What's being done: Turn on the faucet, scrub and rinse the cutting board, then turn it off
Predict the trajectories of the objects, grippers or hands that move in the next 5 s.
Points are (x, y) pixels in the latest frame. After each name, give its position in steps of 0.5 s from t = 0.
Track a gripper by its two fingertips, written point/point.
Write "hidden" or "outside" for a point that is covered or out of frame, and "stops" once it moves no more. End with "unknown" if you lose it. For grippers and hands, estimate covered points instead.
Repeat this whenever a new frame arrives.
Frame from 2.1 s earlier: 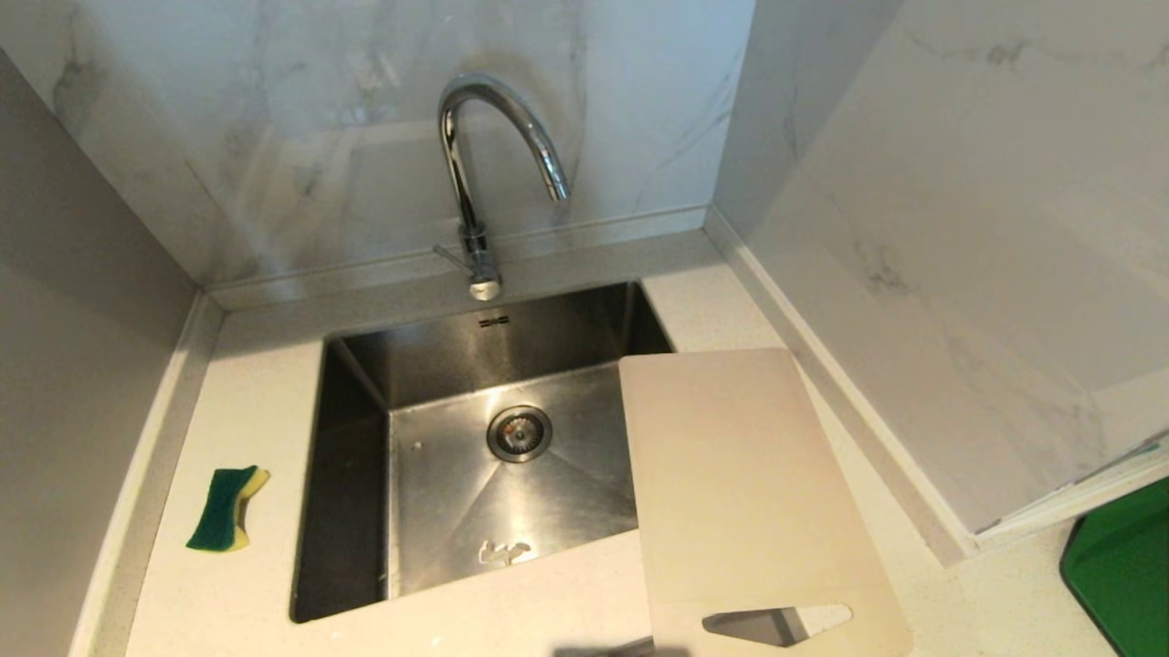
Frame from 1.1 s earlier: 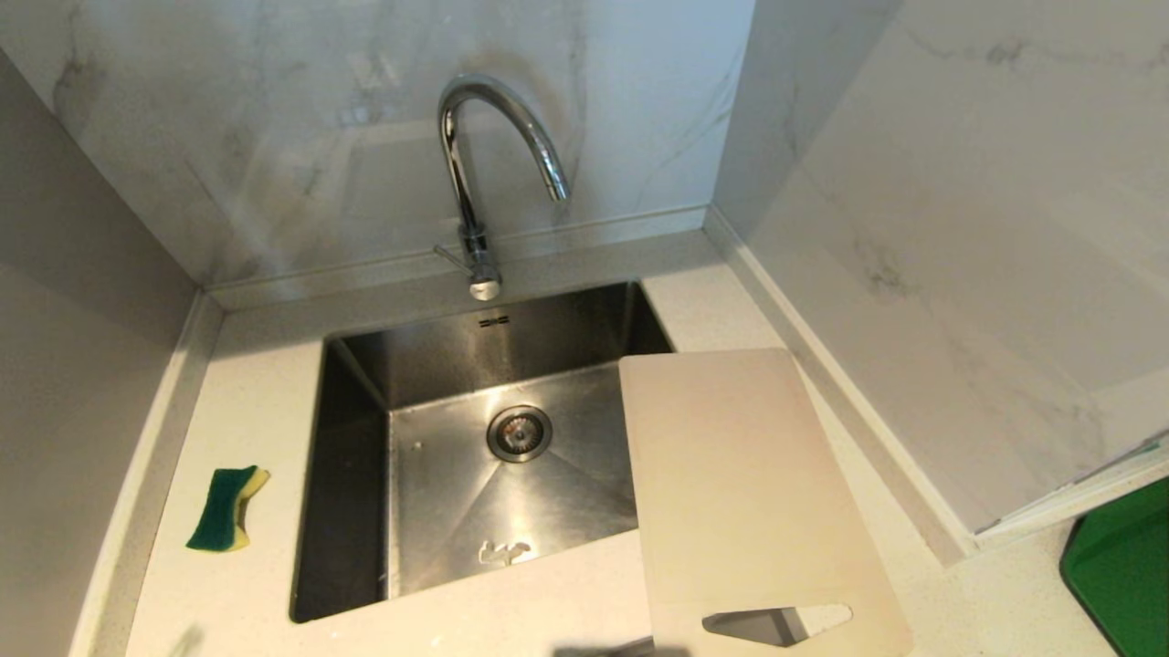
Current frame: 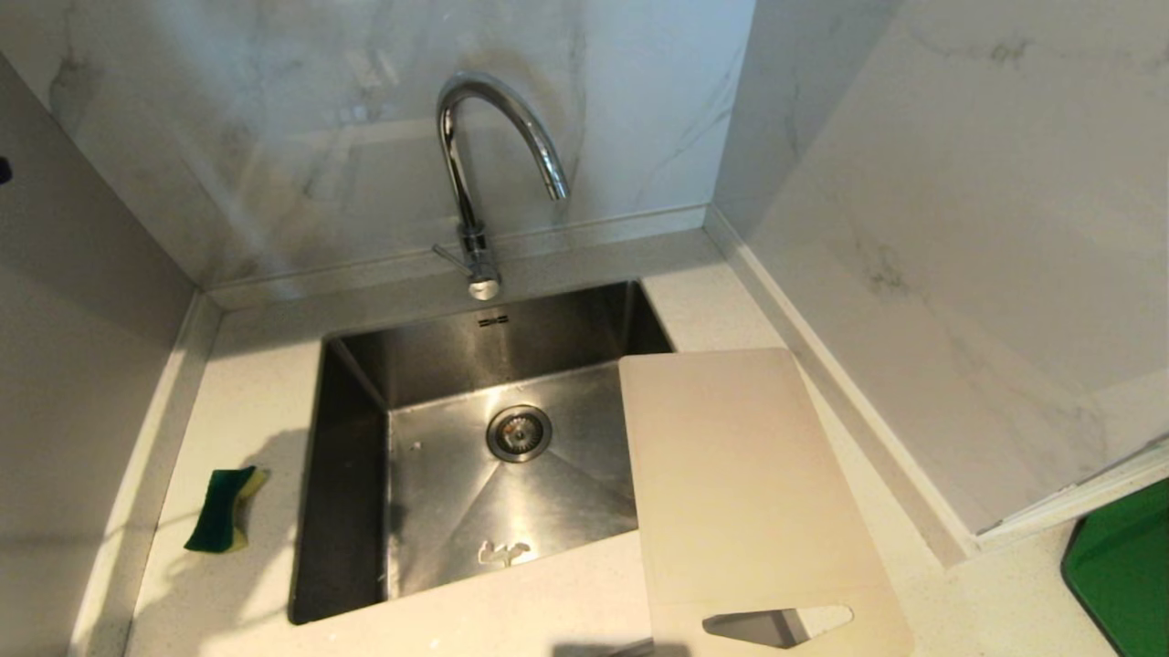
robot's left gripper: outside (39, 173)/(41, 173) (35, 174)/(37, 175) (20, 190)/(22, 190) (7, 207)/(9, 208) (91, 212)/(93, 213) (313, 225)/(315, 225) (402, 238)/(405, 236) (403, 259)/(450, 234) (403, 283)/(464, 248) (410, 280)/(475, 242)

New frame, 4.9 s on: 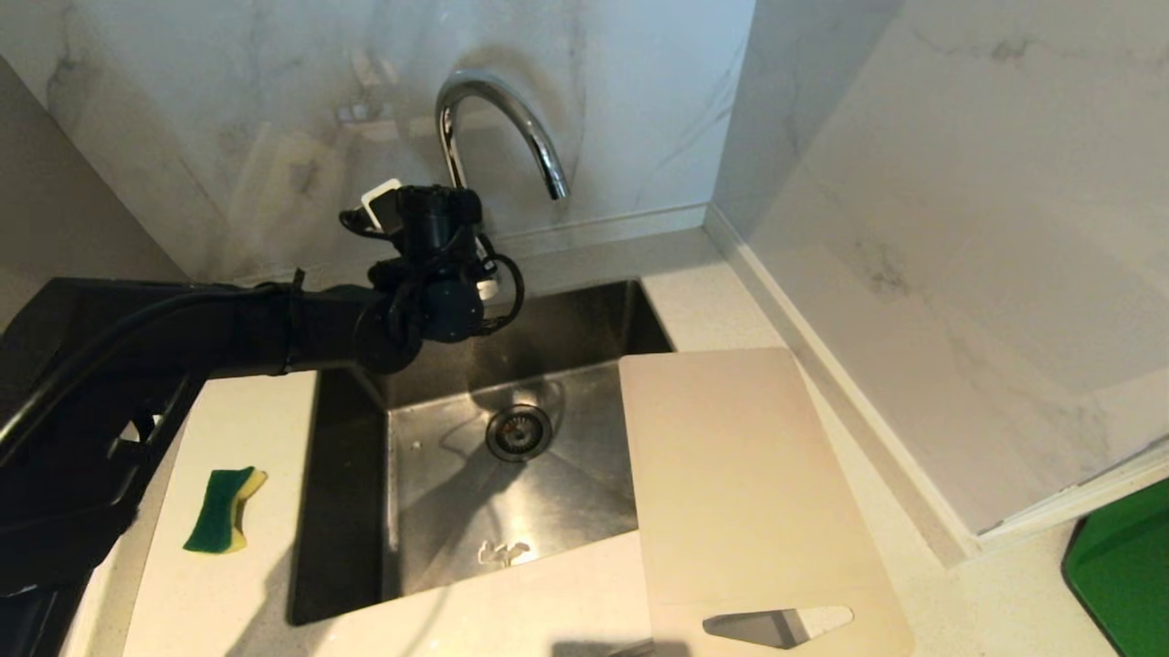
robot's left gripper: (409, 275)/(473, 237) (408, 287)/(473, 248) (398, 285)/(464, 245) (386, 284)/(452, 245) (385, 288)/(451, 252) (384, 294)/(451, 261) (385, 318)/(451, 285) (386, 321)/(452, 288) (382, 276)/(452, 236) (323, 265)/(408, 229) (204, 345)/(261, 334)

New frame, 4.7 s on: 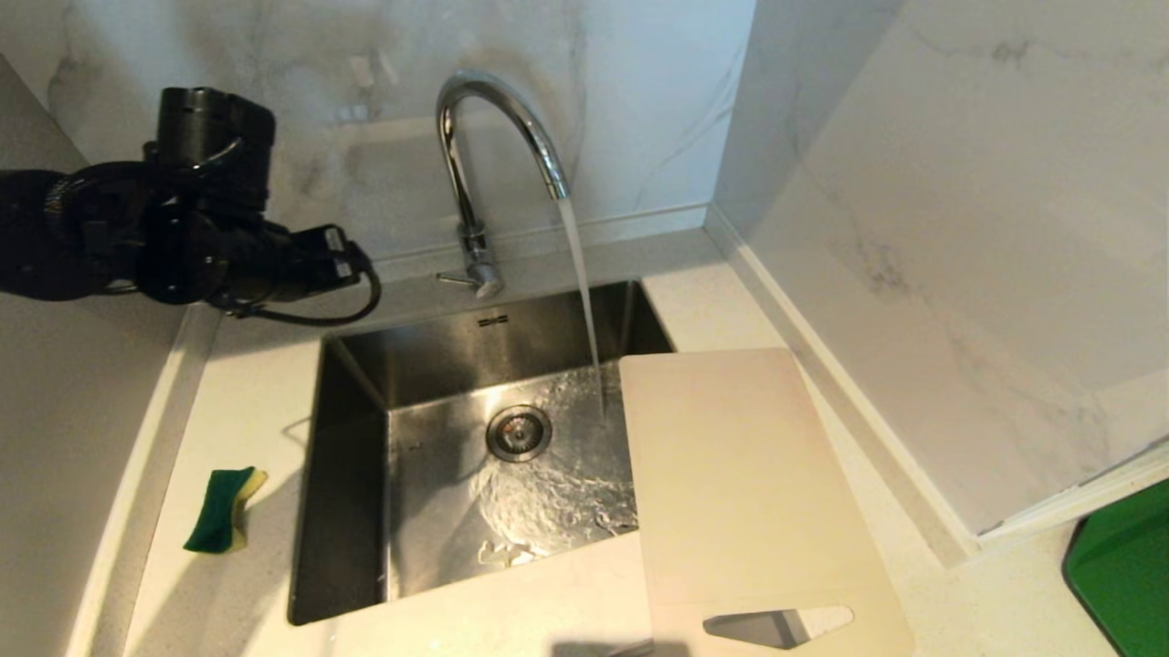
green and yellow sponge: (225, 509) (225, 509) (225, 509) (225, 509) (225, 509) (225, 509) (220, 507) (196, 466) (173, 418) hidden hidden
robot's left gripper: (281, 288)/(360, 266) (185, 420)/(191, 419) (151, 531)/(193, 525) (149, 531)/(237, 516) (159, 528)/(256, 506) (150, 532)/(249, 504) (180, 534)/(225, 520) (205, 493)/(207, 492) (102, 395)/(104, 394) outside outside

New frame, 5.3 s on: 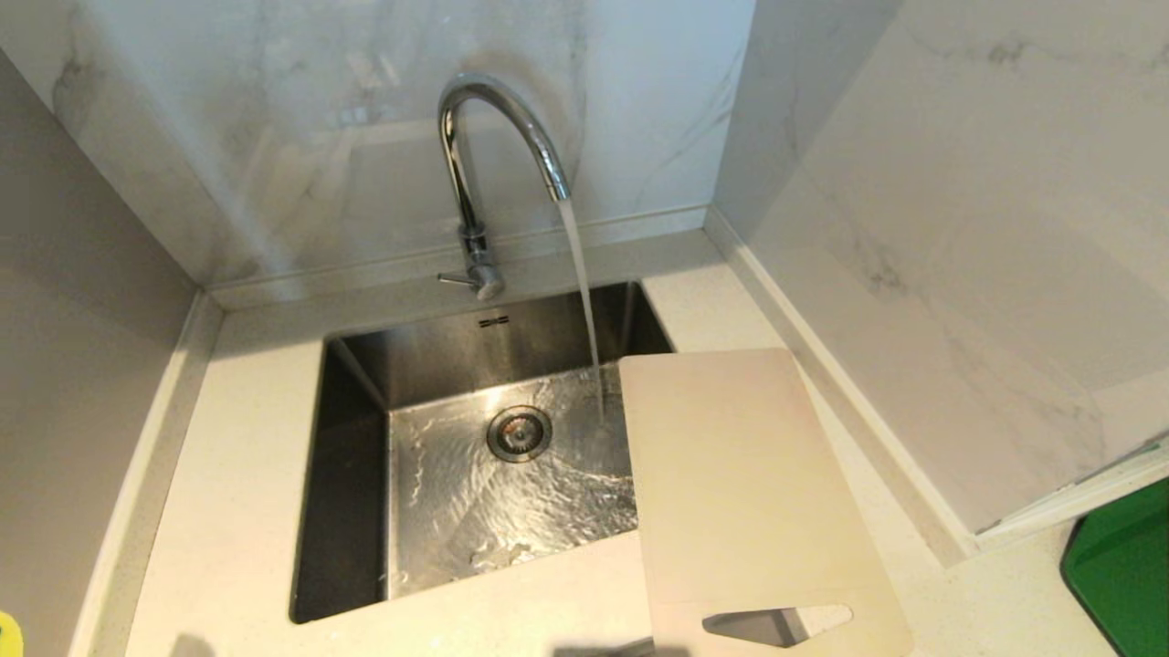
robot's right gripper: outside outside outside outside outside outside outside outside outside outside (1066, 400)/(1068, 399)

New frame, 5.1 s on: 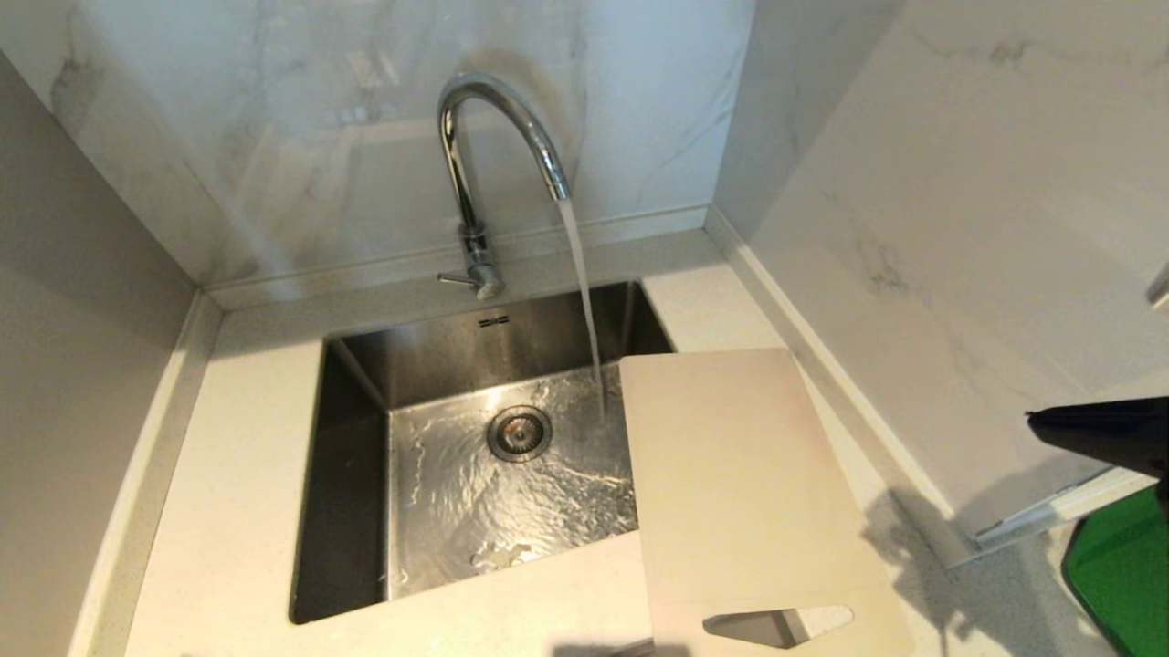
robot's right gripper: (1039, 434)/(1040, 432) (964, 612)/(965, 610) outside outside/(923, 655) (855, 644)/(855, 639) outside/(811, 606) outside/(789, 611) outside/(772, 629) outside/(789, 637) outside/(783, 645) outside/(788, 623)

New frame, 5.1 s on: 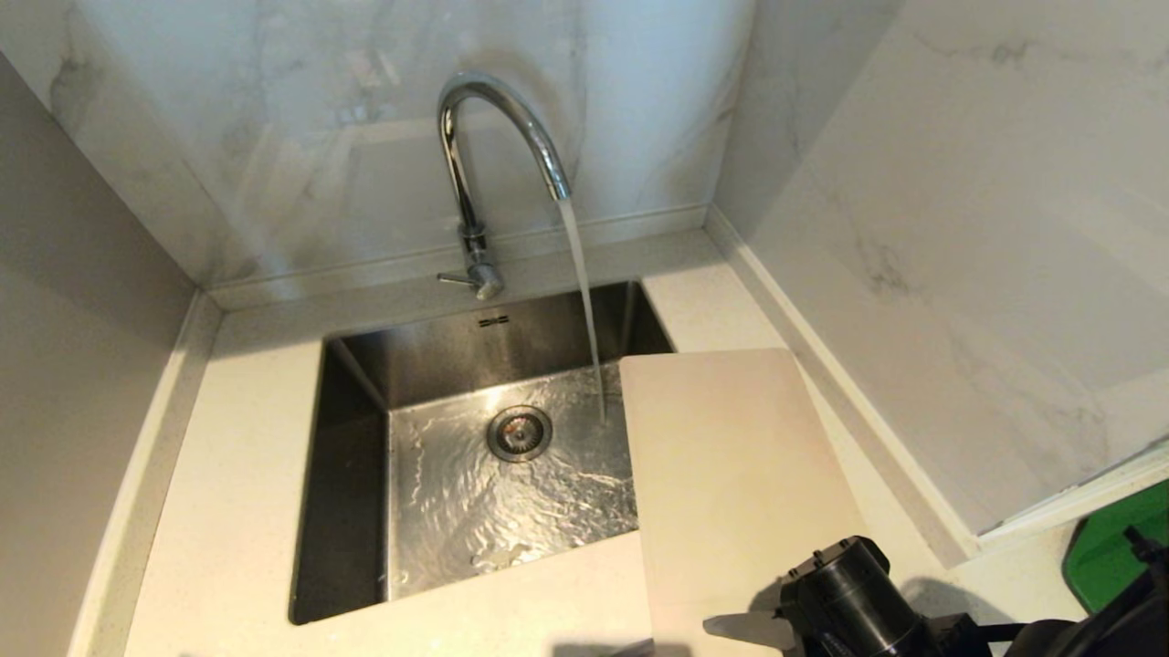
beige cutting board: (747, 507) (747, 507) (745, 505) (745, 505) (746, 508) (749, 515) (751, 525) (754, 535) (765, 533) (778, 530) (791, 526)
robot's right gripper: outside/(788, 620) outside/(791, 623) outside/(781, 624) outside/(776, 637) outside/(770, 653) outside outside outside outside outside outside

